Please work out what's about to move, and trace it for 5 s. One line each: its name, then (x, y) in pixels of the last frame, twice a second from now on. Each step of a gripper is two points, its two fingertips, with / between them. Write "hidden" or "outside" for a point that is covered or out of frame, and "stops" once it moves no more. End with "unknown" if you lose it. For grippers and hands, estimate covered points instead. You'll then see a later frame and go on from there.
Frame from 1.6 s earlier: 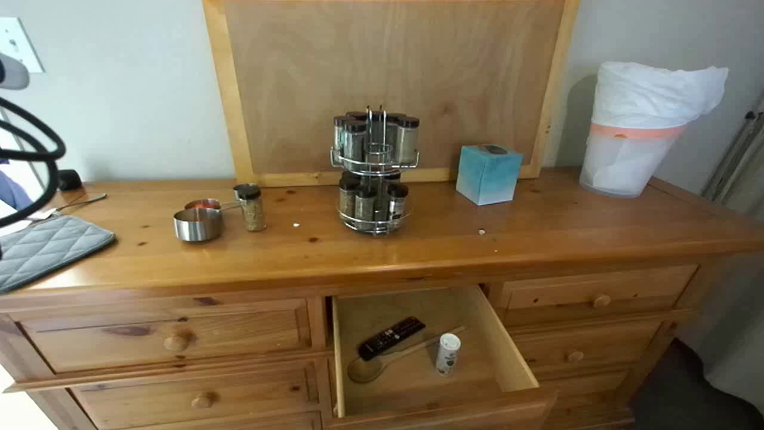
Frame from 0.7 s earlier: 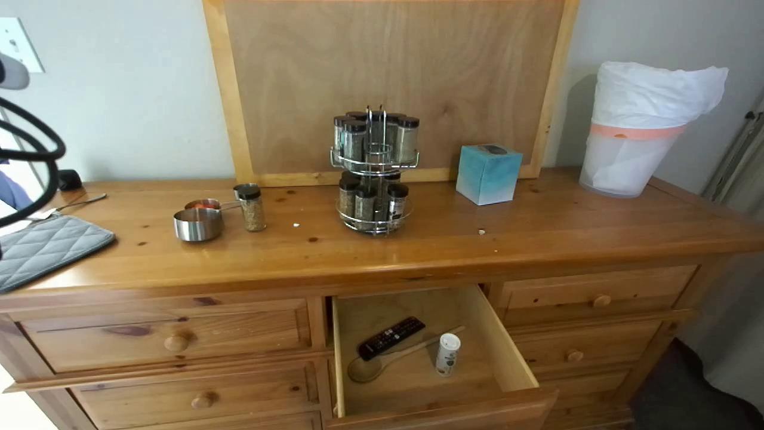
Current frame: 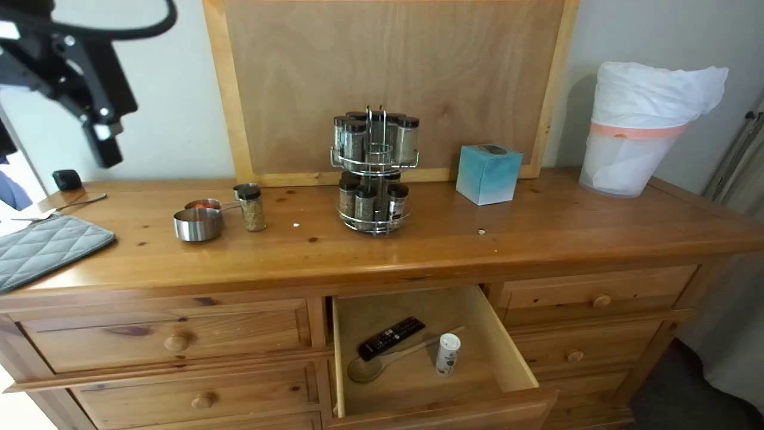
gripper: (117, 160)/(20, 152) (256, 80)/(185, 82) (328, 72)/(270, 75) (329, 69)/(271, 72) (357, 70)/(301, 71) (386, 83)/(338, 87) (399, 94)/(354, 97) (397, 106)/(355, 109) (385, 113)/(365, 113) stops

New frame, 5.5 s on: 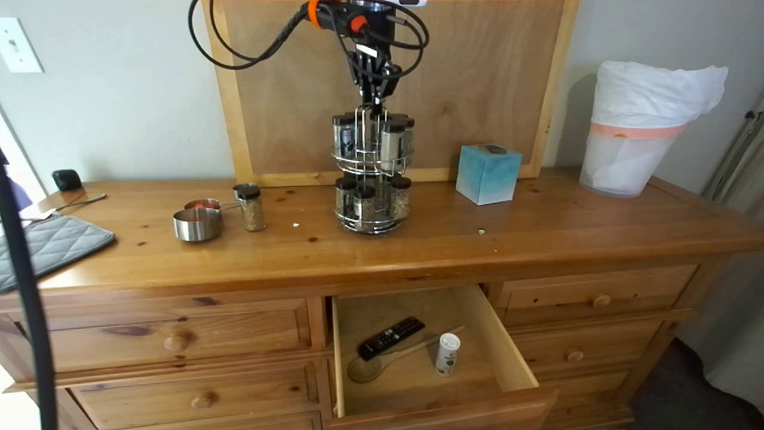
gripper: (378, 115)/(370, 110) (373, 117)/(367, 108) (366, 96)/(355, 80) (374, 70)/(346, 57) (397, 71)/(356, 59) (378, 86)/(331, 74) (376, 80)/(327, 78) (390, 76)/(347, 84) (392, 75)/(350, 83) (399, 90)/(366, 100) (395, 103)/(373, 114)

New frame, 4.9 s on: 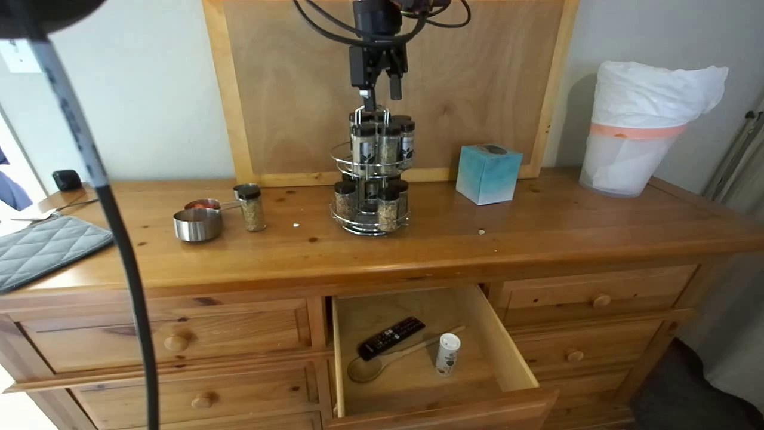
gripper: (397, 100)/(373, 111) (384, 112)/(368, 120) (379, 115)/(370, 120) (391, 116)/(371, 122) (387, 120)/(373, 122) (385, 120)/(371, 121) (382, 121)/(368, 121) (383, 121)/(364, 121) (390, 99)/(346, 98) (393, 69)/(342, 70) (404, 57)/(350, 64)

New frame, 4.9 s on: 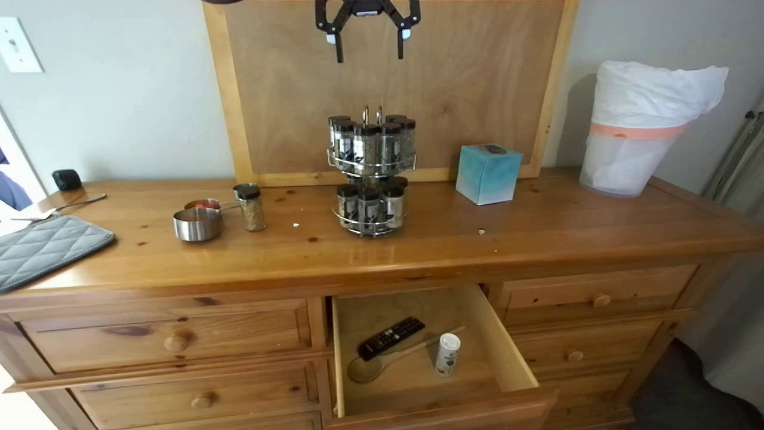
gripper: (401, 59)/(346, 64) (406, 68)/(357, 78) (391, 114)/(338, 116) (387, 132)/(330, 132) (386, 131)/(329, 131) (382, 162)/(325, 161) (377, 215)/(324, 213) (379, 222)/(328, 222) (381, 216)/(333, 219) (388, 214)/(342, 215) (389, 214)/(343, 215)

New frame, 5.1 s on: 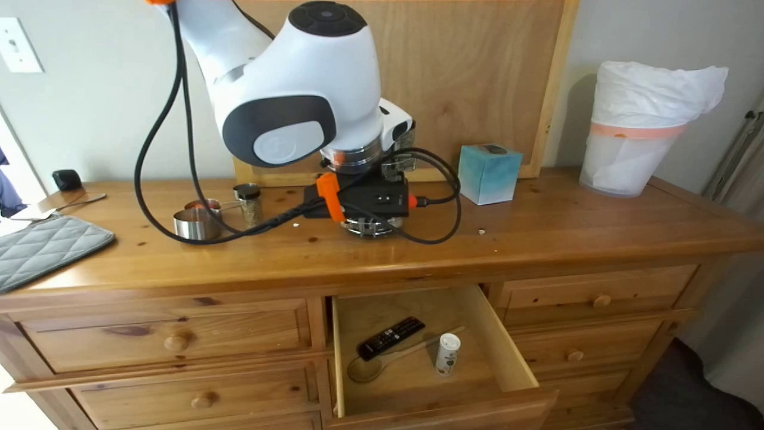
gripper: (389, 214)/(344, 215) (384, 215)/(339, 215) (383, 207)/(340, 204) (382, 209)/(353, 207) (383, 209)/(354, 207) (383, 209)/(356, 207) (381, 210)/(360, 208) (379, 206)/(357, 205) (377, 202)/(355, 201) stops

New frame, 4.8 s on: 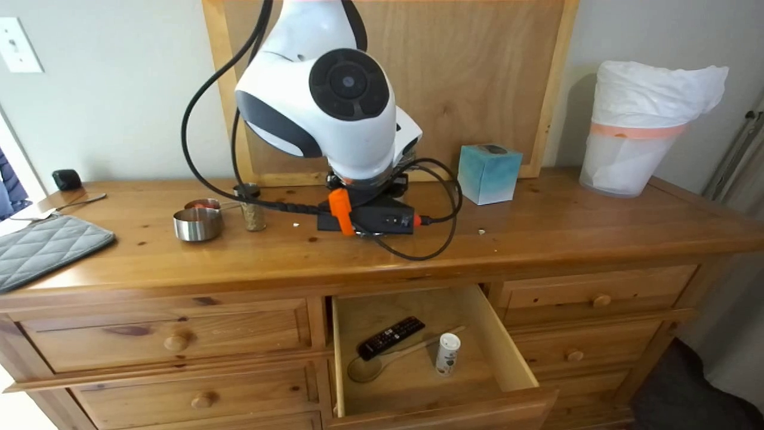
chrome spice rack with jars: (371, 174) (371, 174) (371, 174) (371, 174) (370, 174) hidden hidden (361, 178) (355, 178) stops
gripper: (381, 200)/(359, 199) (377, 200)/(354, 200) (375, 200)/(353, 202) (373, 202)/(350, 206) (371, 203)/(349, 208) (373, 202)/(350, 207) (368, 201)/(346, 207) (365, 196)/(343, 204) (361, 186)/(338, 194) (360, 187)/(337, 194) (371, 195)/(348, 202)

